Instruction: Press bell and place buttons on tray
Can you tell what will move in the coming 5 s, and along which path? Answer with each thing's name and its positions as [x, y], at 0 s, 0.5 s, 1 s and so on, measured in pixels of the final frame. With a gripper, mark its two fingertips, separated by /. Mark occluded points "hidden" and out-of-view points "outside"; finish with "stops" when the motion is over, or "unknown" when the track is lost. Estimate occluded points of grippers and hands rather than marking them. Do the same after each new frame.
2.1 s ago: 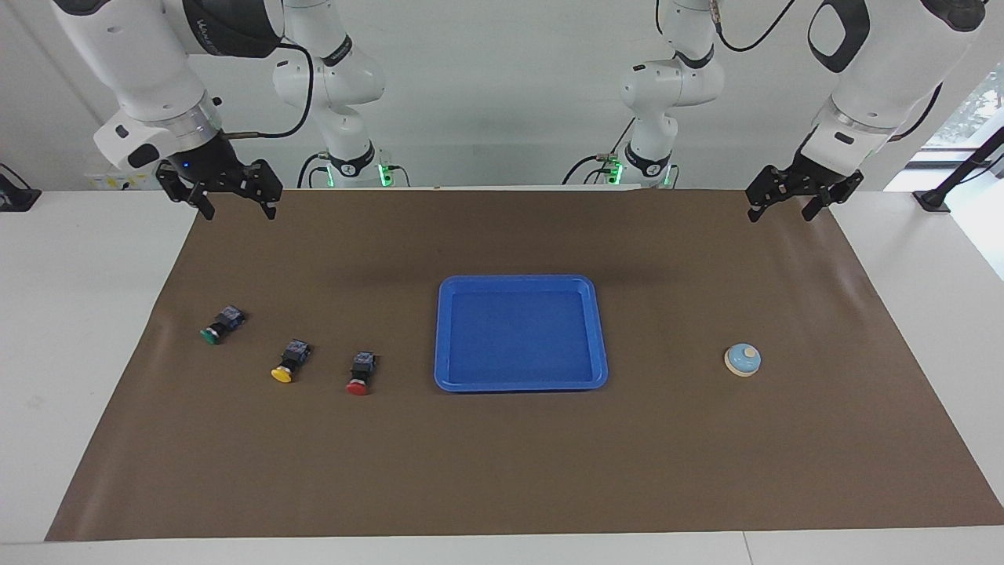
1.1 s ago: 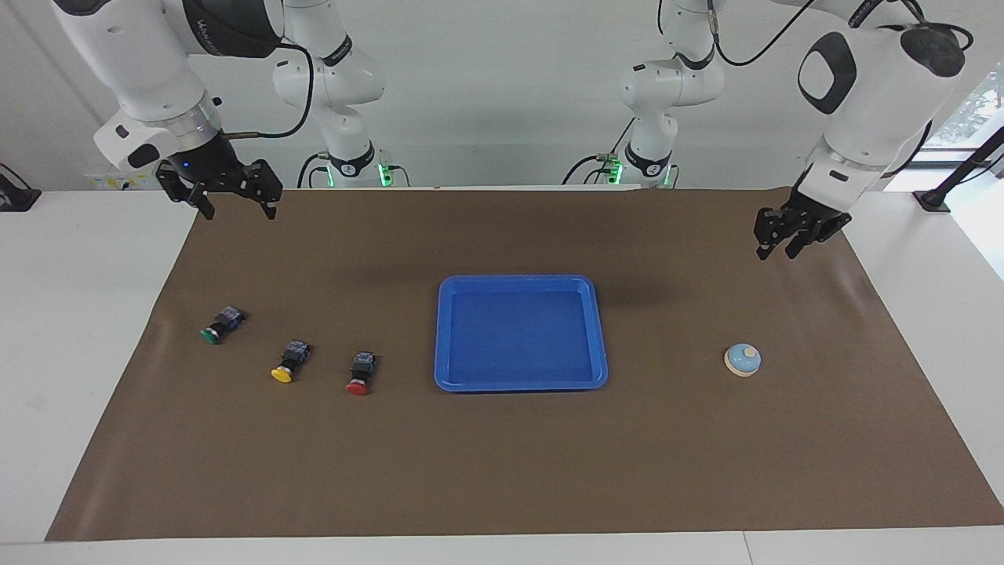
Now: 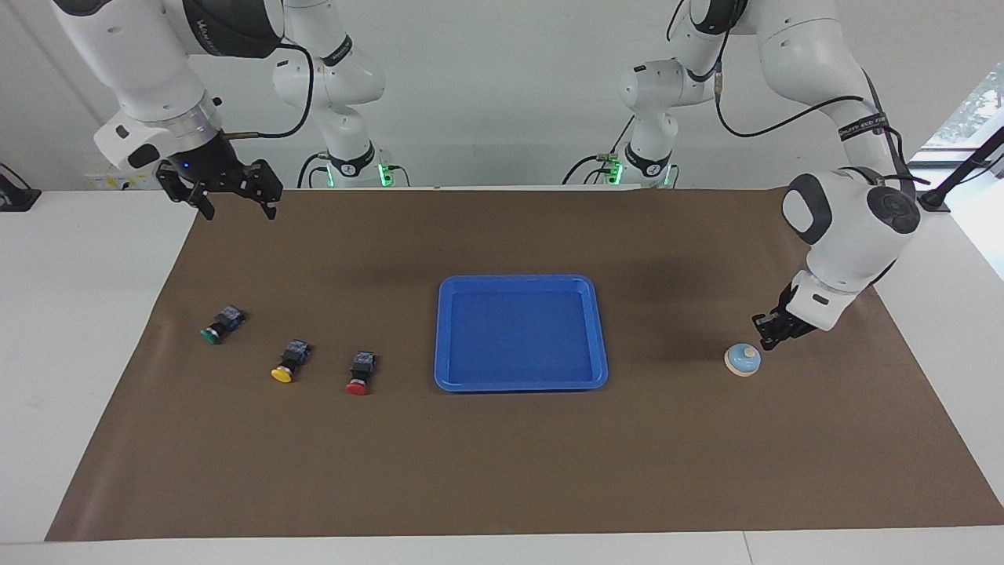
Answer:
robot's left gripper: [770, 345]/[770, 345] [758, 356]/[758, 356] [758, 354]/[758, 354] [777, 288]/[807, 285] [771, 231]/[821, 227] [770, 224]/[819, 220] [763, 224]/[813, 221] stops
robot's right gripper: [213, 215]/[270, 215] [213, 215]/[270, 215] [213, 215]/[270, 215] [213, 215]/[270, 215] [213, 214]/[271, 214] [226, 227]/[283, 226] [291, 295]/[342, 299] [318, 350]/[364, 355] [333, 369]/[379, 372] [340, 375]/[383, 378] [358, 374]/[378, 374]

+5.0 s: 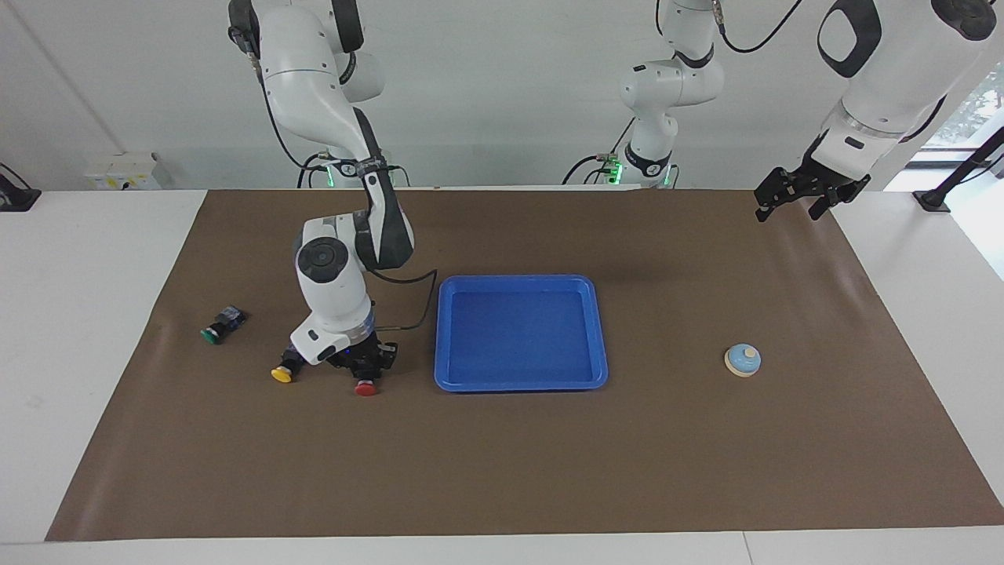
red push button: [366, 374] [373, 365] [415, 342] [461, 333] [475, 337] stops
robot's right gripper: [358, 374]/[378, 374] [361, 369]/[381, 369] [410, 338]/[431, 341] [458, 333]/[478, 336] [466, 338]/[484, 339] [456, 324]/[495, 330] [371, 318]/[414, 330] [280, 330]/[321, 345] [277, 345]/[314, 360] [278, 352]/[312, 366] [289, 358]/[305, 364]

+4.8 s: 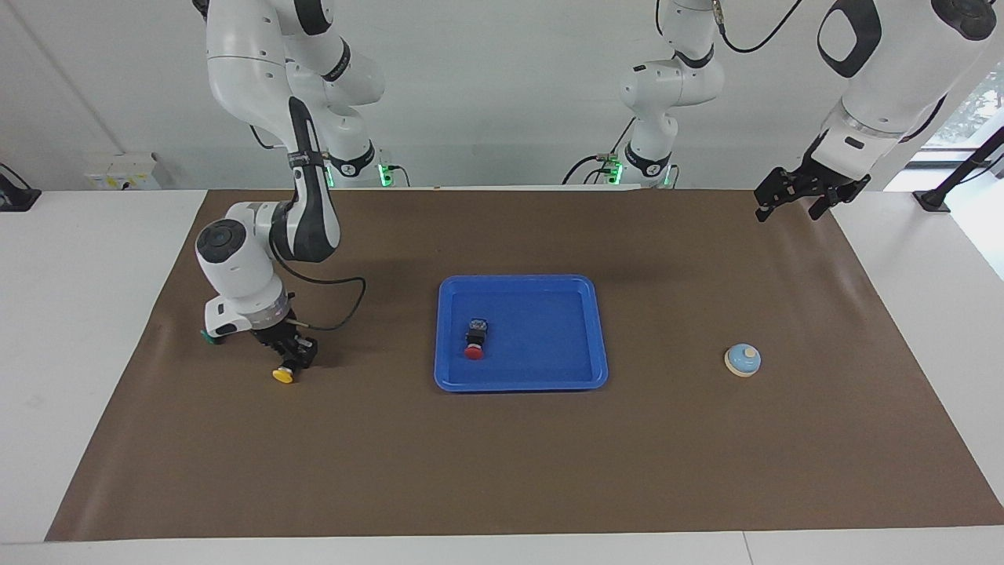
yellow push button: [290, 363] [306, 360] [389, 341] [485, 314] [516, 322] stops
robot's right gripper: [287, 357]/[307, 365] [298, 358]/[316, 363] [384, 337]/[404, 341] [484, 309]/[503, 313] [508, 321]/[526, 325] [505, 317]/[531, 322] [476, 304]/[518, 318] [324, 312]/[366, 331] [202, 319]/[244, 337] [197, 316]/[231, 335] [207, 316]/[239, 335]

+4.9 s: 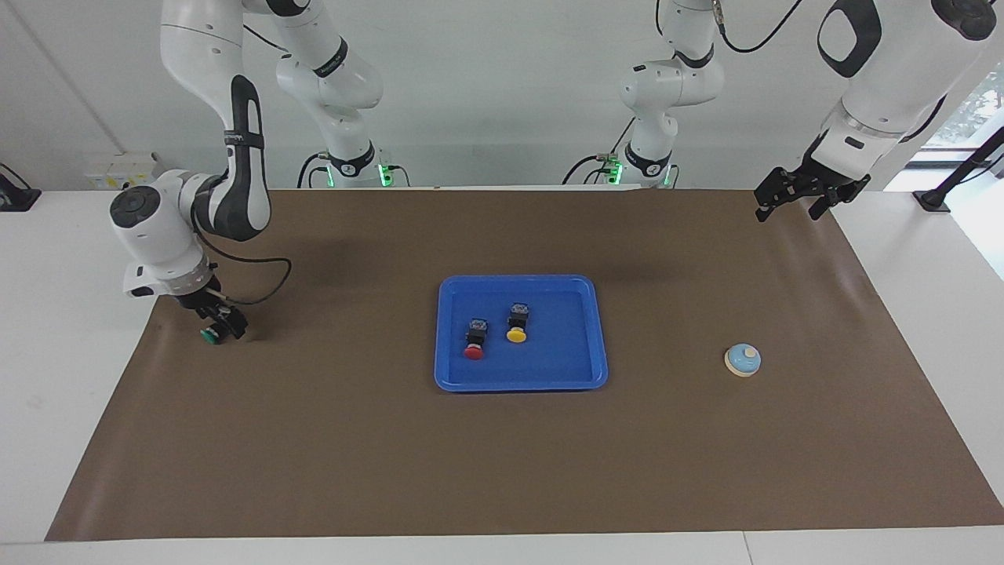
green push button: [223, 325] [224, 328] [227, 328] [277, 329] [403, 309] [494, 309] [550, 315] [554, 323] stops
robot's right gripper: [206, 317]/[238, 335] [219, 319]/[242, 332] [225, 323]/[239, 330] [265, 322]/[283, 328] [400, 304]/[419, 308] [518, 297]/[537, 300] [542, 313]/[560, 315] [545, 319]/[564, 321] [528, 307]/[571, 312] [433, 305]/[483, 315] [296, 288]/[352, 290]

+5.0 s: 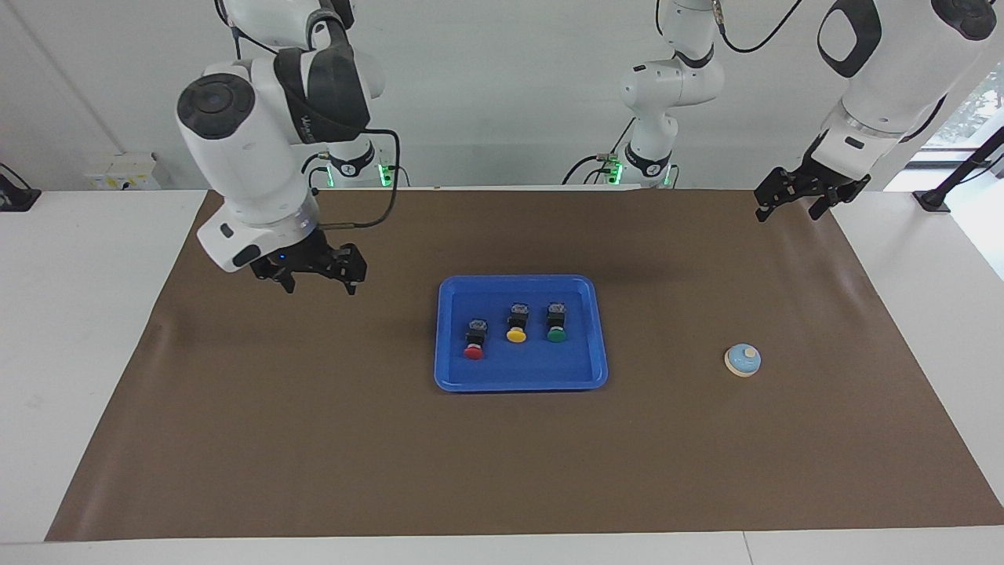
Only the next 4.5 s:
robot's left gripper: [764, 217]/[813, 214] [771, 228]/[816, 225] [784, 313]/[786, 313] [772, 360]/[772, 360] [764, 358]/[764, 358] [756, 355]/[756, 355] [775, 332]/[776, 332] [784, 249]/[808, 246] [767, 217]/[817, 213] [769, 215]/[819, 211]
robot's right gripper: [293, 287]/[350, 289] [225, 230]/[283, 231] [211, 204]/[268, 207] stops

